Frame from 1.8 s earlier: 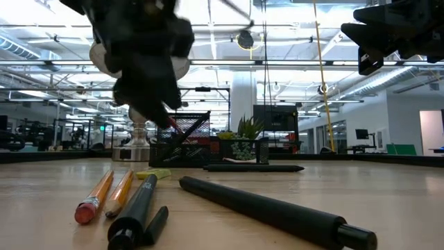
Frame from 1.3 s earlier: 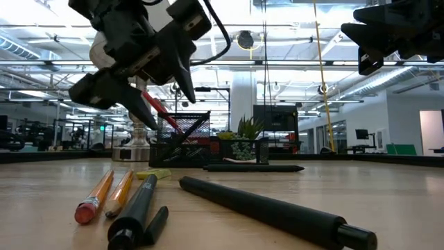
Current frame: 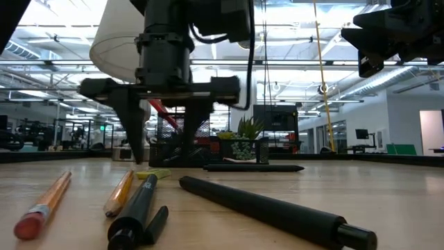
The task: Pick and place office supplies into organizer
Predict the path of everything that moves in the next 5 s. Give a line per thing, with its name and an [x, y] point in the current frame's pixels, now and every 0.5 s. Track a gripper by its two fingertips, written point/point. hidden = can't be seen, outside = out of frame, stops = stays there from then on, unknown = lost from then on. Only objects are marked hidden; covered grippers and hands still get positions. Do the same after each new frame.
robot's left gripper: [138, 162]/[180, 162] [138, 171]/[180, 171] [139, 171]/[176, 171] [144, 171]/[168, 171] [143, 171]/[165, 171] [138, 174]/[161, 175] [139, 180]/[162, 180] [139, 181]/[162, 181] [146, 181]/[163, 181] [147, 181]/[163, 181] [146, 178]/[162, 178]

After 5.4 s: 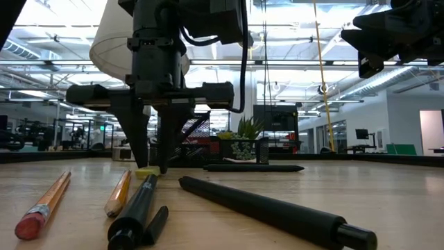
yellow eraser: [148, 172] [155, 142] [169, 138] [175, 142] [178, 151] stops
robot's left gripper: [144, 171]/[160, 170] [151, 143]/[166, 143] [170, 136]/[181, 136] [177, 138]/[187, 137] [177, 137]/[192, 136] [170, 136]/[189, 133] [164, 125]/[194, 117] [123, 149]/[156, 146] [114, 162]/[148, 159] [115, 177]/[150, 171] [115, 179]/[148, 174]

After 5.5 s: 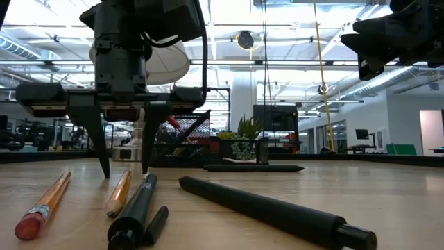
sharpened orange pencil: [119, 194] [119, 194] [118, 194] [117, 194] [116, 194] [117, 194] [121, 189] [146, 162] [171, 134] [185, 108] [193, 82]
black pen with clip: [137, 212] [137, 212] [137, 212] [137, 212] [137, 212] [137, 212] [139, 212] [153, 212] [167, 212] [172, 212] [172, 212]
robot's left gripper: [117, 180]/[150, 175] [104, 180]/[137, 178] [96, 180]/[129, 179] [108, 180]/[130, 179] [117, 180]/[126, 179] [118, 180]/[126, 179] [120, 177]/[127, 177] [140, 150]/[145, 149] [169, 104]/[174, 103] [192, 59]/[196, 58] [197, 36]/[200, 36]

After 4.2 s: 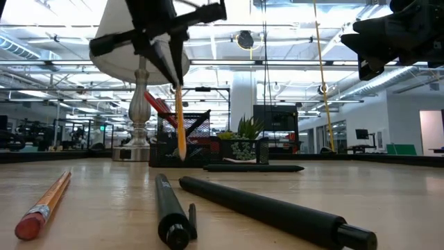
sharpened orange pencil: [180, 124] [188, 97] [194, 77] [190, 81] [186, 86] [181, 100] [176, 114] [173, 119] stops
robot's left gripper: [176, 87]/[180, 86] [196, 47]/[199, 46] [196, 29]/[200, 28] [191, 25]/[194, 24] [187, 41]/[190, 41] [187, 43]/[189, 43] [184, 44]/[193, 43] [173, 83]/[185, 81] [137, 74]/[159, 72] [89, 97]/[116, 100] [81, 138]/[111, 136]

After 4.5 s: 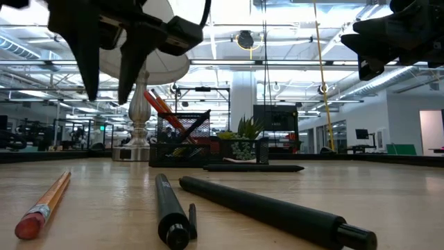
orange pencil with red eraser: [44, 206] [44, 206] [44, 206] [44, 206] [44, 206] [44, 206] [46, 206] [51, 206] [54, 206] [53, 206] [57, 205]
robot's left gripper: [89, 97]/[116, 100] [81, 138]/[111, 136] [43, 143]/[90, 141] [5, 151]/[56, 148] [60, 164]/[90, 160] [32, 164]/[62, 160] [59, 169]/[85, 163] [65, 181]/[91, 176] [53, 187]/[81, 184] [51, 189]/[80, 186] [48, 191]/[75, 187]

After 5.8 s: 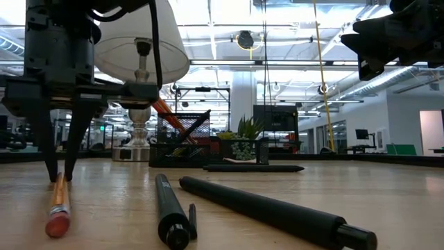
orange pencil with red eraser: [60, 206] [65, 205] [71, 205] [75, 204] [70, 202] [62, 193] [58, 202] [55, 206] stops
robot's left gripper: [61, 186]/[68, 185] [80, 169]/[81, 169] [86, 167]/[95, 165] [60, 183]/[89, 179] [72, 185]/[78, 184] [64, 174]/[72, 174] [80, 163]/[86, 162] [51, 98]/[61, 95] [22, 20]/[23, 9] [148, 12]/[147, 4] [120, 55]/[112, 57]

